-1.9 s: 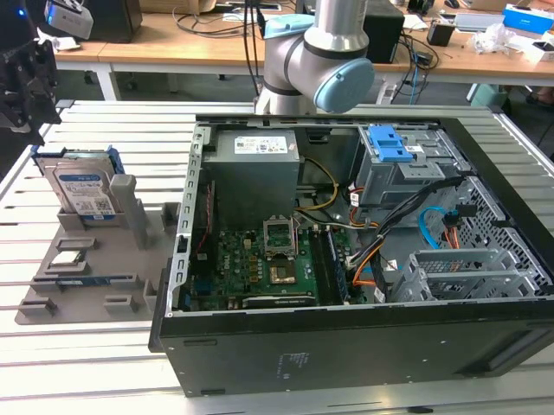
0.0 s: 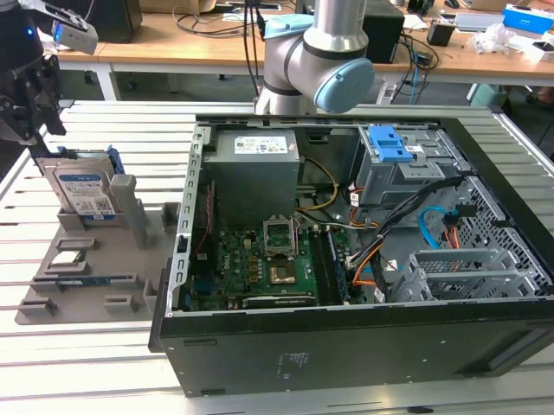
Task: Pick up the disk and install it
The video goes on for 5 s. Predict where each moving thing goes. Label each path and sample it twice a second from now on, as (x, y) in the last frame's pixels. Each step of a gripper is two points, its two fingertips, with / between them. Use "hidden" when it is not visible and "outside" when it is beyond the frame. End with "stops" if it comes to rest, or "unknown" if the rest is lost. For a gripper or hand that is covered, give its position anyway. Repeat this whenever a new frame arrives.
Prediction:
black two-finger gripper: (42, 157)/(58, 134) (44, 160)/(59, 137) (49, 164)/(63, 141) (55, 169)/(68, 146) (60, 174)/(71, 151) (64, 180)/(75, 156) (68, 185)/(78, 161) (71, 187)/(79, 166) (71, 186)/(78, 169) (72, 185)/(77, 173) (73, 184)/(76, 176)

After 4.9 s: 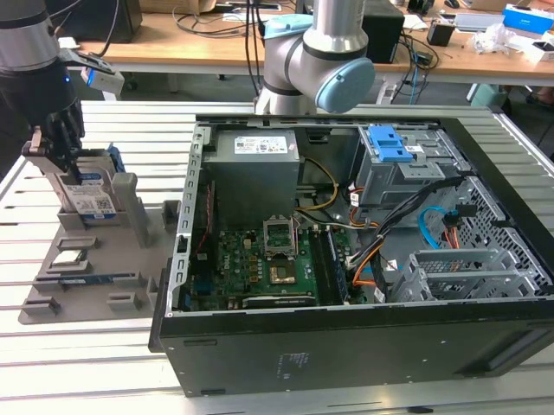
hard disk in blue caddy: (85, 184) (84, 182) (83, 178) (82, 175) (81, 172) (80, 169) (79, 165) (77, 162) (76, 158) (75, 153) (73, 149)
black two-finger gripper: (73, 184)/(76, 176) (72, 182)/(75, 174) (71, 179)/(74, 171) (68, 176)/(72, 167) (66, 172)/(70, 163) (64, 168)/(68, 159) (62, 163)/(66, 155) (61, 159)/(64, 150) (58, 154)/(62, 146) (56, 149)/(60, 141) (54, 144)/(58, 136)

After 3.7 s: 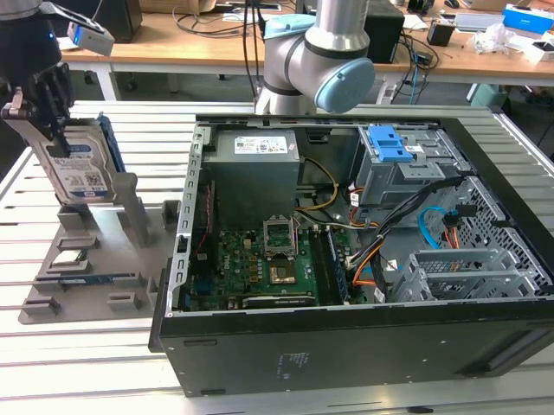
hard disk in blue caddy: (77, 161) (76, 156) (74, 152) (72, 147) (70, 140) (68, 133) (67, 128) (64, 122) (62, 115) (59, 107) (57, 99)
black two-finger gripper: (60, 157)/(63, 149) (58, 152)/(61, 144) (56, 147)/(59, 139) (54, 142)/(57, 134) (51, 136)/(54, 128) (48, 129)/(52, 121) (46, 123)/(50, 115) (43, 116)/(47, 109) (40, 109)/(44, 101) (37, 101)/(41, 93) (34, 93)/(38, 86)

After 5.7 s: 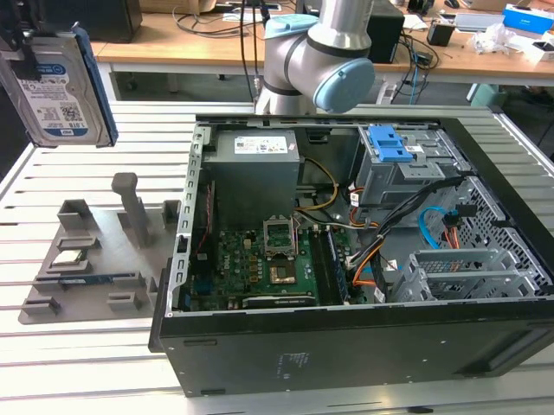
hard disk in blue caddy: (54, 87) (51, 77) (48, 66) (46, 56) (43, 46) (41, 39) (39, 32) (37, 25) (34, 18) (32, 11) (29, 5)
black two-finger gripper: (29, 80)/(33, 73) (24, 67)/(28, 60) (19, 53)/(23, 47) (13, 40)/(18, 34) (8, 26)/(13, 21) (4, 16)/(10, 11) (3, 10)/(8, 5) outside outside outside outside

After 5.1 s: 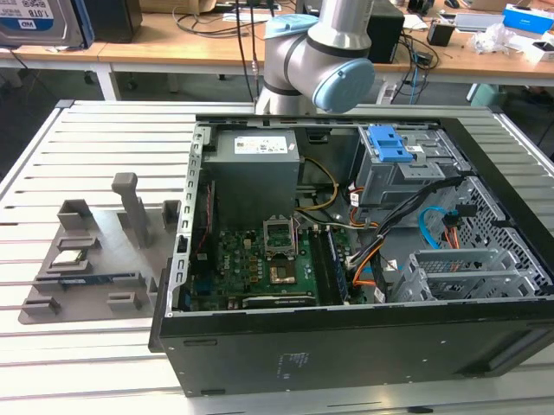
hard disk in blue caddy: (29, 4) (27, 2) (25, 1) (23, 0) (23, 0) (28, 0) (38, 0) (48, 0) (74, 0) (100, 0) (124, 0)

